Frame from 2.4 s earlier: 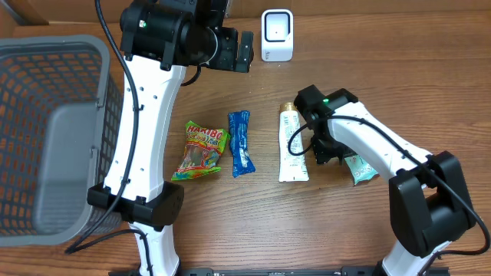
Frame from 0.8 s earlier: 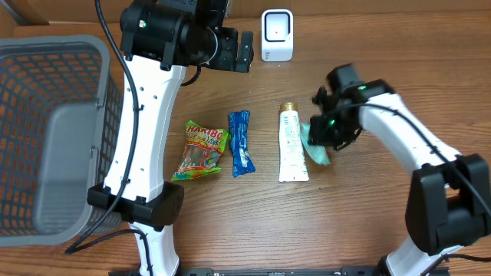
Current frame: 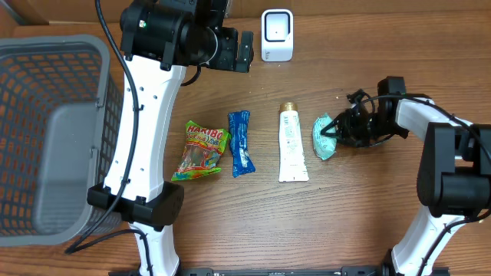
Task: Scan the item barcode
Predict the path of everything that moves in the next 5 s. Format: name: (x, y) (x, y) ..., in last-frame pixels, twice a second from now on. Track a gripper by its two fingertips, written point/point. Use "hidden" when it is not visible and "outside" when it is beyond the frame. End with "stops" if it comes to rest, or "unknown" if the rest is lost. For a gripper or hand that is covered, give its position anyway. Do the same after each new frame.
teal wipes packet: (325, 136) (331, 136) (331, 136) (329, 137) (327, 138) (326, 141) (335, 145) (349, 140) (351, 142) (348, 150) (344, 153)
robot's right gripper: (323, 134)/(329, 138) (339, 122)/(368, 134) (339, 120)/(359, 125) (334, 134)/(350, 137) (328, 117)/(347, 121) (324, 123)/(333, 124) (347, 127)/(350, 129) (351, 118)/(373, 128) (360, 130)/(368, 131) (358, 138)/(371, 144) (350, 146)/(360, 149)

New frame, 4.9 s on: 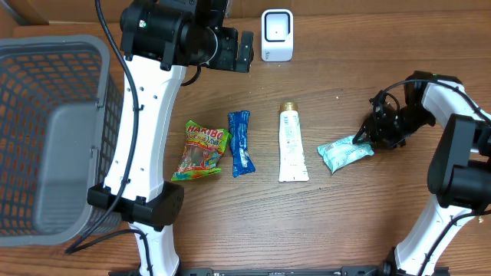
teal wipes packet: (345, 153) (340, 155) (336, 158) (349, 118) (354, 93) (340, 88) (322, 83) (304, 77) (288, 42) hidden (290, 8)
robot's left gripper: (205, 52)/(250, 56) (205, 52)/(250, 56) (205, 52)/(250, 56) (205, 52)/(250, 56) (205, 52)/(250, 56) (202, 46)/(247, 51) (148, 58)/(193, 54) (140, 59)/(185, 53) stops
robot's right gripper: (354, 143)/(363, 147) (343, 144)/(359, 151) (343, 153)/(345, 154) (354, 119)/(355, 120) (372, 86)/(372, 86) (356, 86)/(356, 86) (340, 84)/(340, 84) (322, 77)/(323, 77) (303, 30)/(304, 29) (297, 8)/(298, 7) (293, 4)/(294, 3)

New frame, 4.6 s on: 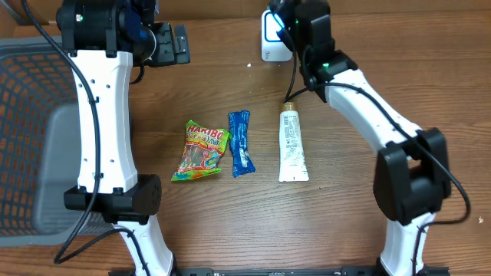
teal wipes packet: hidden (290, 8) (290, 9) (284, 16) (287, 29) (324, 68) (367, 102) (406, 119) (421, 126) (424, 127) (425, 128)
robot's right gripper: (294, 9)/(295, 8) (293, 3)/(293, 3) (290, 10)/(291, 10) (283, 13)/(283, 12) (292, 13)/(293, 12) (332, 84)/(333, 84) (392, 106)/(392, 107) (425, 126)/(425, 127) (433, 111)/(444, 143) (373, 86)/(395, 104) (269, 109)/(300, 102)

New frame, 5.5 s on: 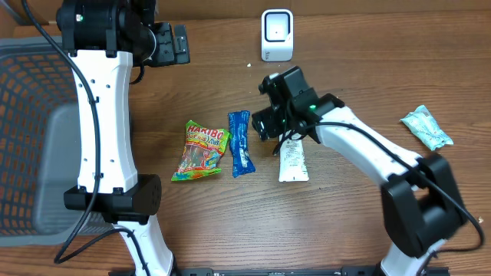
white tube with gold cap: (292, 143) (292, 143) (292, 143) (292, 143) (289, 143) (290, 142) (305, 129) (309, 98) (303, 77) (297, 55) (290, 35)
robot's right gripper: (255, 127)/(281, 115) (257, 137)/(286, 125) (292, 118)/(316, 119) (283, 147)/(301, 144) (284, 144)/(296, 142) (288, 143)/(289, 143) (302, 124)/(303, 124) (312, 101)/(313, 100) (321, 91)/(322, 91) (298, 70)/(299, 70) (291, 23)/(292, 23)

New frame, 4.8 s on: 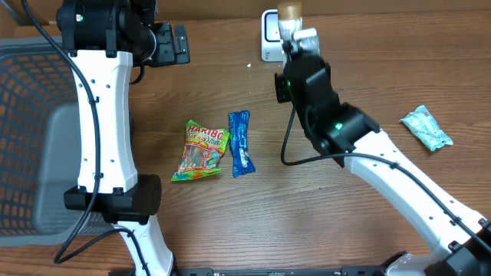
white tube with gold cap: (293, 42) (285, 24) (286, 13) (291, 17) (296, 17) (300, 23) (299, 33) (311, 42) (378, 87) (396, 121) (397, 130)
robot's right gripper: (292, 57)/(293, 56) (287, 2)/(288, 1) (283, 16)/(284, 15) (293, 21)/(293, 20) (300, 21)/(301, 20) (302, 21)/(302, 20) (304, 31)/(304, 31) (304, 48)/(305, 47) (395, 90)/(395, 90) (386, 124)/(399, 125) (371, 89)/(393, 96)

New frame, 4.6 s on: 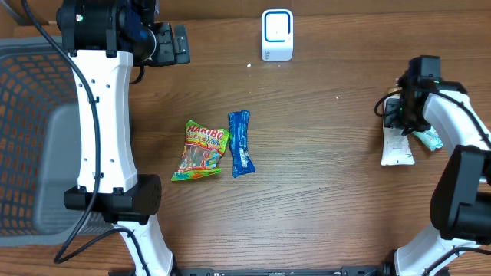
blue snack packet: (241, 144) (241, 144) (241, 144) (241, 144) (241, 144) (247, 146) (276, 150) (293, 161) (298, 167) stops
robot's right gripper: (388, 121)/(406, 123) (363, 72)/(383, 79) (279, 84)/(304, 87) (244, 117)/(263, 123) (238, 118)/(254, 123) (247, 123)/(248, 123) (295, 121)/(310, 126) (305, 149)/(322, 152) (332, 159)/(355, 160) (292, 157)/(292, 157) (288, 170)/(288, 170)

